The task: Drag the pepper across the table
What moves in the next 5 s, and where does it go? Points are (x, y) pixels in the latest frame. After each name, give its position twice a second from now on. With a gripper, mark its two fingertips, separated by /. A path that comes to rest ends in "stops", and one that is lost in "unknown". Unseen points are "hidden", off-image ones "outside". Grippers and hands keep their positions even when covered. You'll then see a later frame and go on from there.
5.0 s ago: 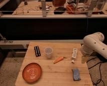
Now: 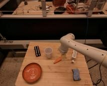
robot's right gripper: (62, 60)/(57, 50) (62, 60)/(57, 51) (62, 61)/(57, 52) (61, 61)/(57, 52) (61, 62)/(57, 52) (61, 62)/(57, 53) (60, 62)/(56, 53) (60, 62)/(56, 53) (60, 62)/(56, 53) (59, 61)/(56, 53) (58, 60)/(56, 55)

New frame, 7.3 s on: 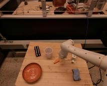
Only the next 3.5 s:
robot's right gripper: (61, 64)/(58, 54) (63, 63)/(59, 53) (64, 63)/(61, 53) (63, 63)/(60, 54) (62, 63)/(59, 54) (61, 63)/(58, 54) (61, 62)/(58, 54) (60, 61)/(59, 55)

